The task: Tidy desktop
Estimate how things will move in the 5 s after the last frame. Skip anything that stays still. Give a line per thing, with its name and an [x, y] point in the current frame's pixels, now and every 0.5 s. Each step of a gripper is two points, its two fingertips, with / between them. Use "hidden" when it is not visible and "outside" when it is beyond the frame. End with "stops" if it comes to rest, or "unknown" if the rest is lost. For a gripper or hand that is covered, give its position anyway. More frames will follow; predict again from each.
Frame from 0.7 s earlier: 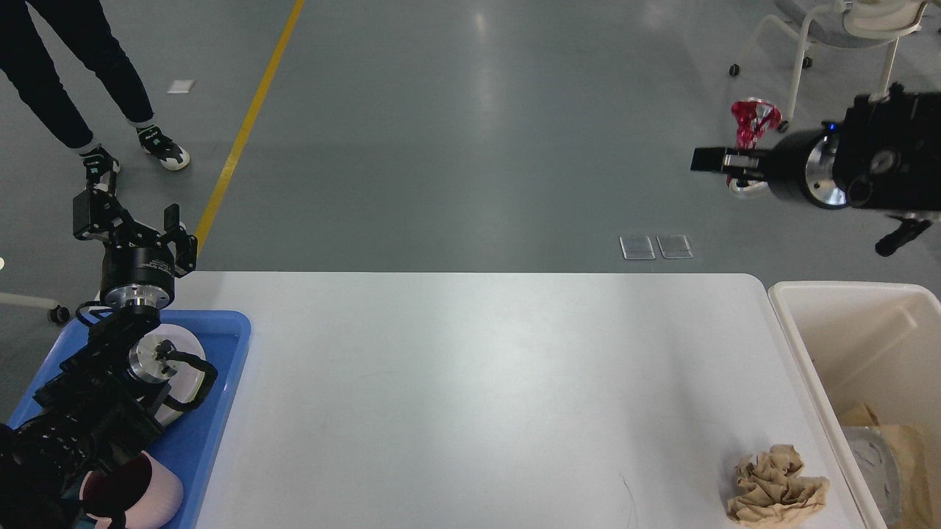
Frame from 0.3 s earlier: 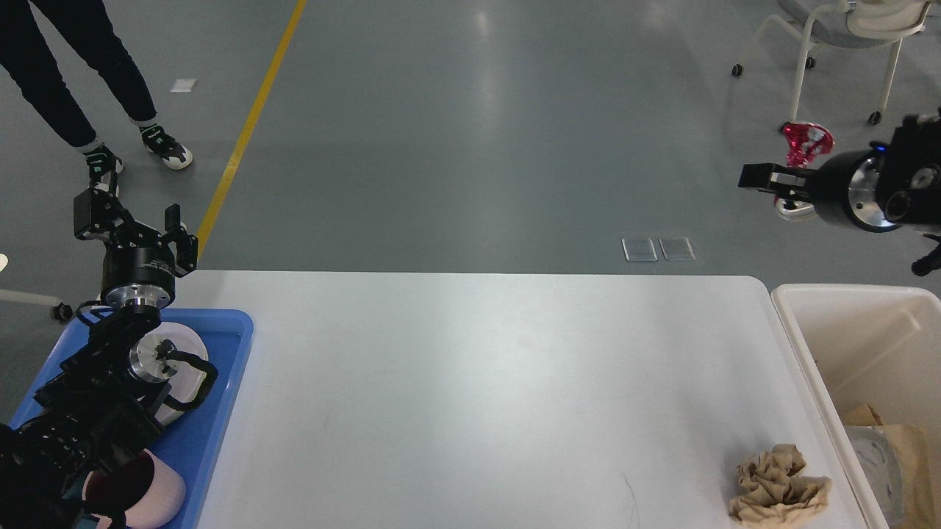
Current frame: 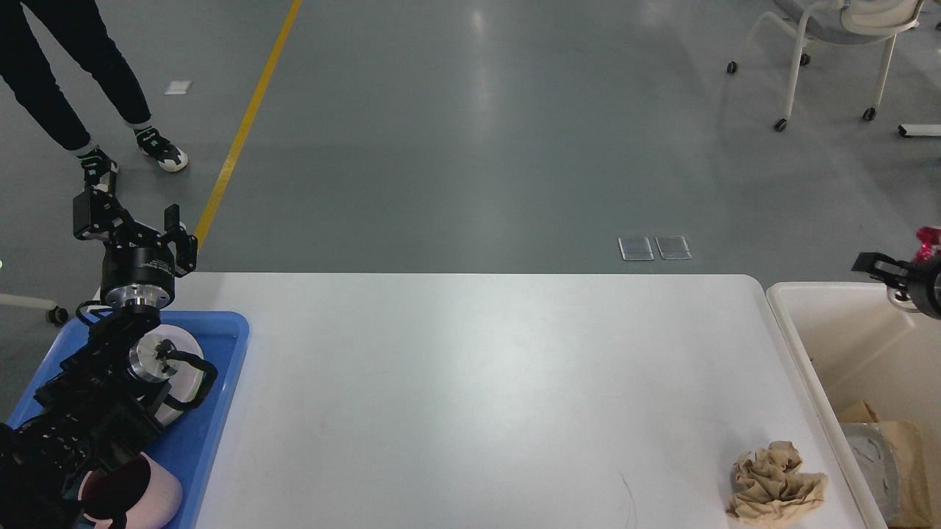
crushed red can: [917, 267] [850, 347] [817, 370] stops
crumpled brown paper: [778, 488] [778, 488] [778, 488] [778, 488] [778, 488] [778, 488] [775, 491] [768, 480] [737, 314] [814, 192] [913, 270]
robot's right gripper: [892, 273]/[908, 279] [915, 354]/outside [861, 291]/[927, 319] [682, 229]/[749, 242] [686, 284]/[769, 300] [737, 453]/[807, 491] [761, 481]/outside [776, 495]/[776, 495] [737, 337]/[737, 337] [783, 155]/[783, 155] outside

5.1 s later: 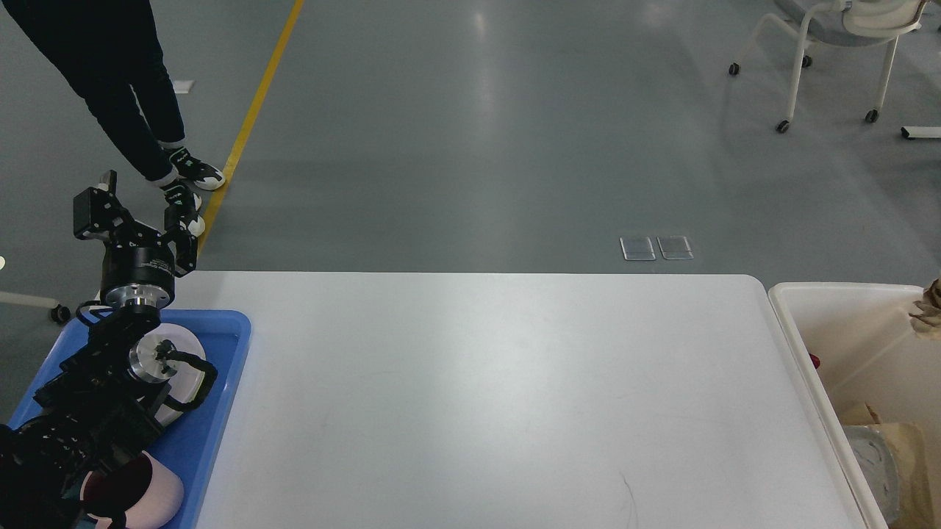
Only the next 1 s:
crumpled brown paper: [938, 310] [879, 382] [850, 420]
robot's right gripper: outside [919, 328]/outside [838, 146]/[808, 204]

